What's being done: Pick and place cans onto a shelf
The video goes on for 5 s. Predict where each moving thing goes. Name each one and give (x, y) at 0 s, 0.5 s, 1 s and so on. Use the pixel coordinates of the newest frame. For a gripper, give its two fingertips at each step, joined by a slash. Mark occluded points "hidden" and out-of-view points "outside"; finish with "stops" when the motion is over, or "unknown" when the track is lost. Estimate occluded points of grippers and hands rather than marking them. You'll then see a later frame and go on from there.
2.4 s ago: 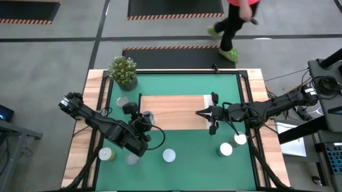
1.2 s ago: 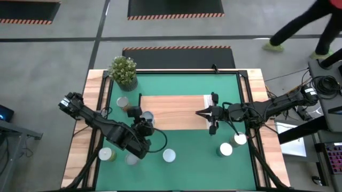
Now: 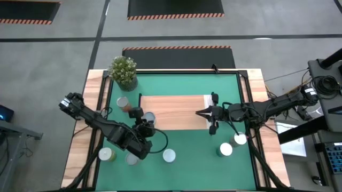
robot's left gripper: (152, 122)/(152, 122) (152, 122)/(152, 122) (153, 122)/(153, 122) (168, 147)/(168, 147) (161, 144)/(161, 144) (148, 126)/(148, 126) (145, 124)/(145, 124) stops
robot's right gripper: (196, 113)/(196, 113) (196, 113)/(196, 113) (196, 113)/(196, 113) (196, 115)/(196, 115) (199, 131)/(199, 130) (206, 134)/(206, 134) (240, 135)/(240, 135) (240, 135)/(241, 135) (238, 137)/(244, 134) (235, 139)/(246, 132) (235, 140)/(246, 133)

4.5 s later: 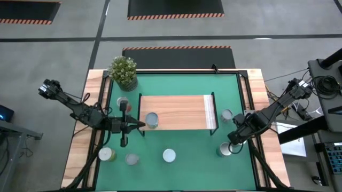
tall can with multicolored label: (238, 140) (238, 140) (238, 140) (238, 140) (238, 140) hidden hidden (235, 132) (230, 117) (224, 109) (208, 110)
robot's right gripper: (235, 139)/(246, 132) (235, 140)/(246, 133) (235, 141)/(246, 135) (236, 140)/(247, 135) (234, 141)/(245, 135) (232, 142)/(243, 136) (233, 142)/(242, 136) (234, 135)/(243, 129) (229, 119)/(237, 112) (224, 113)/(231, 104) (210, 112)/(217, 101)

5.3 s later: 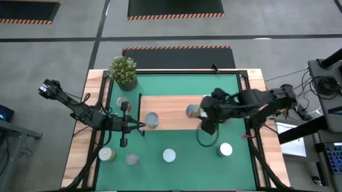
tall can with multicolored label: (197, 111) (189, 112) (181, 113) (181, 113) (180, 113) (181, 113) (184, 114) (184, 116) (180, 117) (177, 117) (176, 118)
robot's right gripper: (198, 117)/(203, 105) (186, 119)/(188, 107) (184, 117)/(186, 104) (184, 117)/(185, 105) (184, 117)/(185, 105) (183, 118)/(185, 104) (181, 115)/(183, 102) (186, 112)/(188, 104) (186, 109)/(186, 109) (178, 111)/(178, 111) (177, 113)/(177, 113)

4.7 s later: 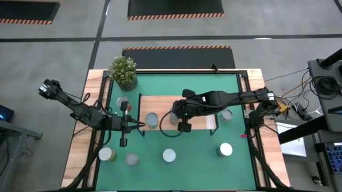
tall can with multicolored label: (176, 118) (176, 118) (175, 118) (173, 112) (171, 104) (170, 101) stops
robot's left gripper: (146, 124)/(146, 124) (146, 124)/(146, 124) (146, 124)/(146, 124) (146, 124)/(146, 124) (146, 124)/(146, 124) (146, 124)/(146, 124) (147, 126)/(147, 126) (149, 147)/(149, 147) (126, 156)/(126, 156) (109, 160)/(109, 160) (103, 150)/(107, 151)
robot's right gripper: (177, 113)/(177, 113) (178, 111)/(178, 111) (177, 112)/(177, 112) (173, 111)/(173, 111) (171, 98)/(171, 98) (172, 95)/(172, 95) (177, 99)/(177, 99) (187, 118)/(187, 118) (192, 122)/(192, 122) (193, 125)/(193, 125) (193, 126)/(193, 126)

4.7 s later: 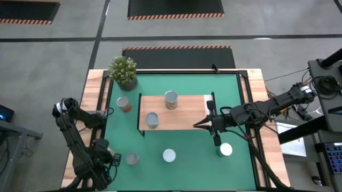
robot's left gripper: (106, 153)/(106, 153) (101, 149)/(109, 151) (100, 150)/(112, 154) (100, 151)/(111, 154) (100, 151)/(111, 154) (98, 152)/(111, 156) (98, 153)/(112, 157) (96, 152)/(110, 155) (96, 152)/(111, 155) (98, 151)/(112, 154) (99, 151)/(113, 154)

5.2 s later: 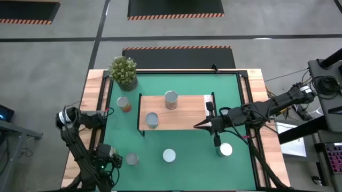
tall yellow-green can: (110, 153) (119, 153) (128, 154) (138, 155) (152, 154) (166, 151) (169, 139) (168, 139) (166, 142) (165, 145) (164, 146)
robot's left gripper: (100, 152)/(113, 154) (101, 153)/(113, 155) (112, 155)/(123, 159) (130, 149)/(139, 158) (142, 148)/(150, 159) (157, 144)/(166, 156) (159, 134)/(169, 146) (159, 134)/(169, 145) (153, 145)/(162, 157) (153, 144)/(162, 156) (155, 140)/(164, 151)

